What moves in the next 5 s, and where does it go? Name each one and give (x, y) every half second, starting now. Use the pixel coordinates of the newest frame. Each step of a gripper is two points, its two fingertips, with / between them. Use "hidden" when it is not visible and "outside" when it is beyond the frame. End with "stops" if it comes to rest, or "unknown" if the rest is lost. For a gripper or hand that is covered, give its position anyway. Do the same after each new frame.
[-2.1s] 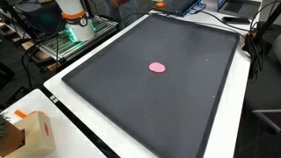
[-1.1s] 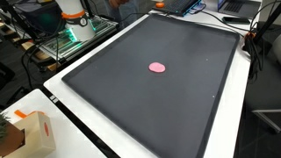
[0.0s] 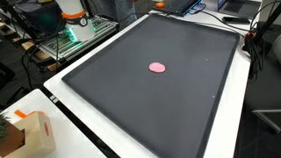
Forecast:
white dough scraper with markers: hidden hidden hidden (118, 0) (123, 2) (128, 2) (129, 2) (148, 5) (161, 19) (167, 30) (169, 38)
gripper: outside outside outside outside (127, 1)/(128, 1) (128, 1)/(128, 0) outside (154, 0)/(154, 0) (166, 22)/(166, 22) (168, 32)/(169, 32) (170, 40)/(170, 40)

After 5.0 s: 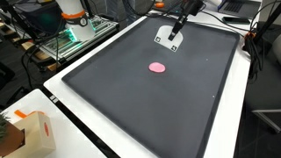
white dough scraper with markers: (169, 38) (173, 41) (179, 39) (184, 38) (183, 41) (172, 47) (161, 52) (150, 56) (140, 58) (136, 59) (138, 55)
gripper: (170, 40)/(170, 40) (175, 43)/(175, 42) (180, 41)/(181, 41) (185, 40)/(185, 40) (183, 44)/(184, 43) (175, 49)/(176, 49) (160, 54)/(161, 54) (149, 59)/(150, 58) (141, 61)/(141, 61) (137, 62)/(138, 61) (138, 60)/(138, 59)

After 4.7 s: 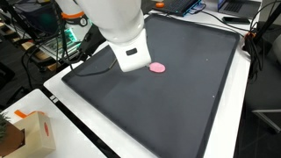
white dough scraper with markers: (136, 58) (142, 51) (153, 36) (163, 21) (166, 13) (165, 19) (160, 44) (156, 52) (152, 60) (151, 63) (154, 61)
gripper: (137, 62)/(137, 61) (142, 55)/(142, 54) (154, 38)/(154, 38) (165, 22)/(164, 21) (167, 13)/(167, 13) (167, 19)/(166, 18) (162, 46)/(161, 45) (154, 57)/(154, 56) (151, 62)/(150, 61) (152, 63)/(151, 62) (155, 61)/(154, 61)

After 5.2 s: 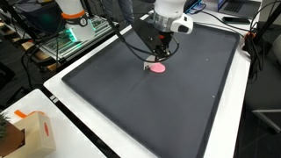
pink dough: (157, 68) (157, 68) (156, 69) (154, 71) (151, 73) stops
white dough scraper with markers: (155, 61) (155, 60) (152, 62) (144, 67) (136, 72) (134, 69) (147, 54) (165, 40) (174, 40) (176, 45) (176, 49)
gripper: (156, 61)/(156, 60) (158, 60)/(158, 59) (155, 62)/(155, 62) (146, 69)/(145, 68) (138, 74)/(137, 73) (135, 72)/(135, 71) (149, 55)/(149, 55) (169, 40)/(169, 40) (176, 42)/(176, 42) (178, 47)/(178, 47) (177, 51)/(177, 51)

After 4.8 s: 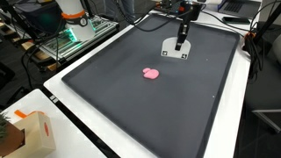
white dough scraper with markers: (176, 48) (176, 50) (176, 49) (175, 49) (172, 54) (167, 62) (160, 69) (155, 74) hidden hidden (148, 81)
gripper: (177, 50)/(177, 50) (177, 52)/(177, 51) (177, 51)/(178, 51) (176, 51)/(176, 51) (172, 57)/(172, 57) (166, 66)/(167, 65) (162, 72)/(162, 71) (156, 78)/(157, 77) (151, 80)/(152, 79) (147, 82)/(148, 81) (147, 84)/(147, 83)

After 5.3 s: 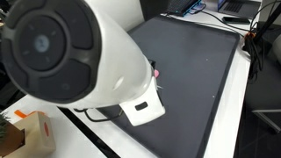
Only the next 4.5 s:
white dough scraper with markers: (148, 80) (149, 78) (152, 75) (155, 69) (154, 60) (152, 49) (151, 44) (150, 45) (142, 54) (140, 61)
gripper: (147, 84)/(147, 83) (147, 83)/(147, 82) (151, 80)/(151, 79) (157, 74)/(157, 73) (155, 64)/(156, 63) (153, 51)/(153, 51) (153, 45)/(153, 44) (152, 46)/(153, 46) (142, 56)/(143, 56) (140, 63)/(141, 62)

